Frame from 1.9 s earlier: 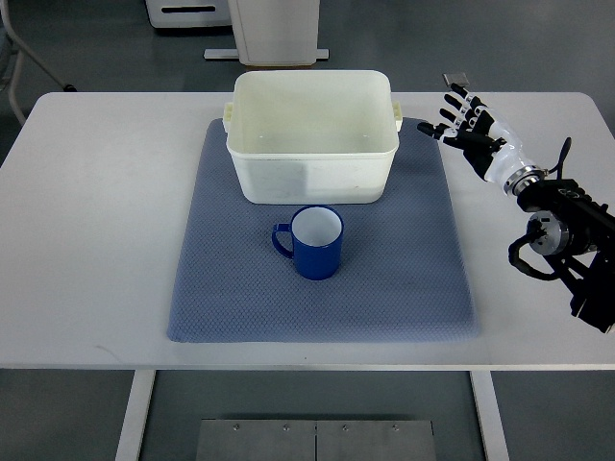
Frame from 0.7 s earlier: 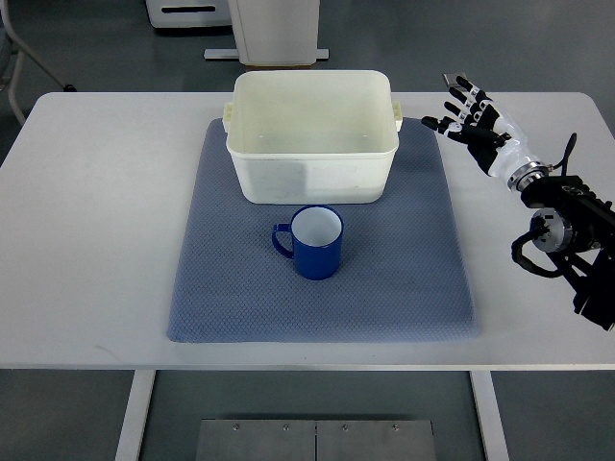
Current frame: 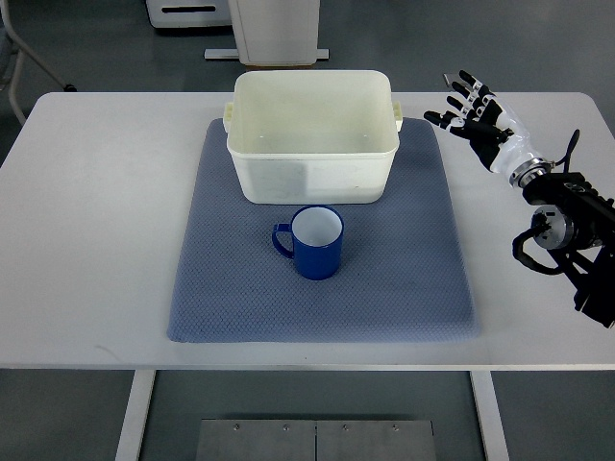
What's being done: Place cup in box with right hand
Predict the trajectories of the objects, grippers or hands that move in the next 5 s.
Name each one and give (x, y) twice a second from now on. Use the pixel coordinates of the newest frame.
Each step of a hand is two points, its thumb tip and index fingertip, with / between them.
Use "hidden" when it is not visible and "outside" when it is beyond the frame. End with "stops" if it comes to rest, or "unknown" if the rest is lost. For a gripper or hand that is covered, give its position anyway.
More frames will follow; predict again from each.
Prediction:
blue mug: (314, 242) (314, 242) (314, 242) (314, 242) (314, 242) (314, 242) (314, 242) (314, 242) (313, 243) (315, 234) (357, 196)
black and white robot hand: (425, 114)/(460, 72) (401, 98)/(431, 39) (377, 82)/(402, 6) (336, 148)/(341, 54) (315, 215)/(306, 118) (314, 249)/(302, 157) (316, 255)/(307, 169) (306, 269)/(299, 184) (300, 274)/(290, 207) (300, 259)/(295, 203) (339, 220)/(341, 167)

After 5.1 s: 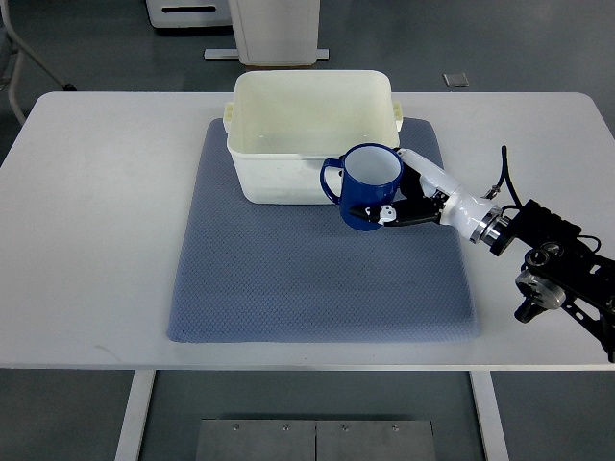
blue mug: (368, 186) (358, 153) (349, 120) (341, 94) (340, 101) (339, 107) (330, 136) (328, 161) stops
black and white robot hand: (350, 210)/(354, 158) (338, 175)/(345, 123) (326, 140)/(336, 88) (317, 112)/(330, 62) (316, 118)/(329, 69) (314, 123)/(329, 76) (313, 129)/(336, 65) (320, 127)/(350, 48) (362, 98)/(396, 21) (408, 76)/(446, 5) (443, 89)/(484, 26)

